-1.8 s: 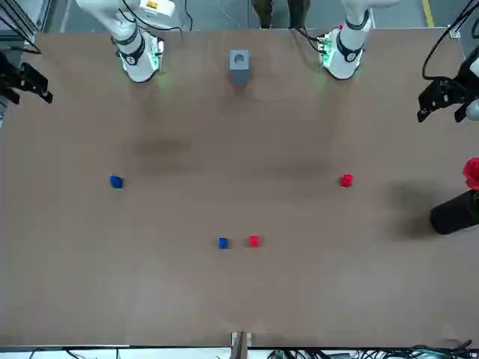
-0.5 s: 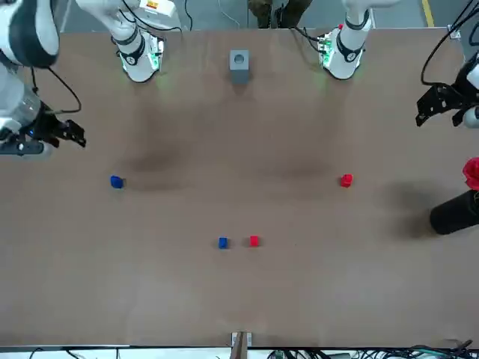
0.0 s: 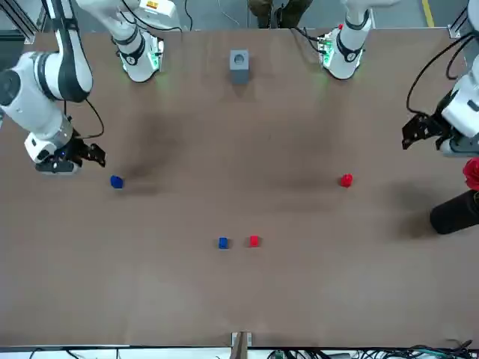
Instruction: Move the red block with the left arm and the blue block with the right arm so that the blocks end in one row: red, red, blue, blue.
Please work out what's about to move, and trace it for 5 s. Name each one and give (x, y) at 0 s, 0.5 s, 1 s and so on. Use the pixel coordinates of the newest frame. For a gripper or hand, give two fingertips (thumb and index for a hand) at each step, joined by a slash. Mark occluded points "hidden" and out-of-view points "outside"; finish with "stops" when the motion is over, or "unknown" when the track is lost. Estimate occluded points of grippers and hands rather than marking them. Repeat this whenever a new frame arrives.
blue block: (117, 182) (117, 182) (117, 182) (117, 182) (117, 182) (117, 182) (117, 182) (117, 183) (117, 185) (123, 192) (129, 200)
left gripper: (103, 166)/(80, 166) (116, 179)/(97, 180) (119, 180)/(104, 181) (120, 180)/(108, 181) (120, 180)/(109, 181) (120, 180)/(110, 181) (120, 180)/(111, 182) (120, 180)/(111, 182) (121, 182)/(112, 184) (127, 189)/(118, 192) (133, 197)/(125, 201)
right gripper: (405, 149)/(438, 149) (382, 169)/(409, 167) (371, 181)/(394, 177) (365, 189)/(384, 185) (358, 191)/(375, 186) (349, 187)/(364, 183) (343, 180)/(355, 179) stops

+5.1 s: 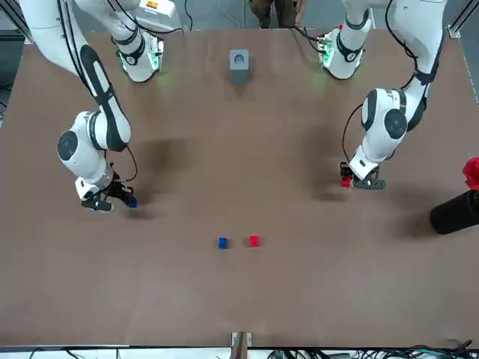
blue block: (132, 202) (142, 209) (150, 214) (158, 220) (166, 225) (173, 227) (181, 230) (186, 233) (191, 236) (193, 237) (195, 239)
red block: (346, 181) (345, 184) (340, 190) (327, 200) (314, 209) (300, 218) (285, 227) hidden hidden hidden hidden
left gripper: (135, 199)/(127, 203) (145, 206)/(138, 210) (153, 211)/(145, 214) (161, 217)/(153, 221) (170, 222)/(162, 226) (179, 227)/(170, 230) (188, 231)/(179, 233) (193, 234)/(184, 236) (198, 237)/(188, 239) stops
right gripper: (342, 179)/(352, 179) (341, 181)/(352, 181) (337, 187)/(346, 188) (324, 196)/(334, 198) (311, 205)/(320, 207) (296, 214)/(305, 217) (281, 224)/(290, 226) (278, 229)/(288, 232) (275, 234)/(286, 237) (274, 237)/(287, 239) (281, 231)/(299, 232)
human hand: (296, 23)/(296, 28) (292, 20)/(293, 25) (284, 20)/(287, 27) (285, 20)/(288, 27) (286, 20)/(289, 27) stops

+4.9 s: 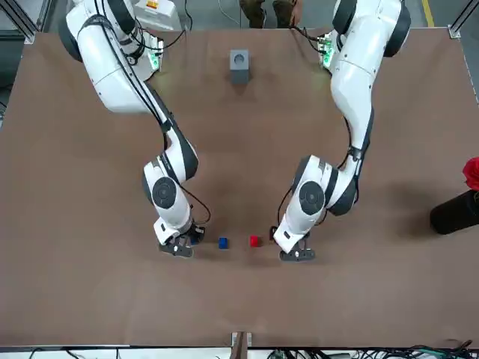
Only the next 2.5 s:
left gripper: (201, 236)/(189, 239) (190, 235)/(175, 234) (178, 234)/(161, 229) (123, 191)/(98, 184) (70, 148)/(39, 143) (44, 128)/(11, 127)
right gripper: (272, 238)/(289, 239) (317, 203)/(341, 202) (362, 168)/(393, 165) (399, 133)/(434, 131) (409, 119)/(445, 120) (405, 119)/(442, 120)
human hand: (291, 21)/(293, 27) (278, 13)/(281, 18) (266, 5)/(269, 9) outside outside outside

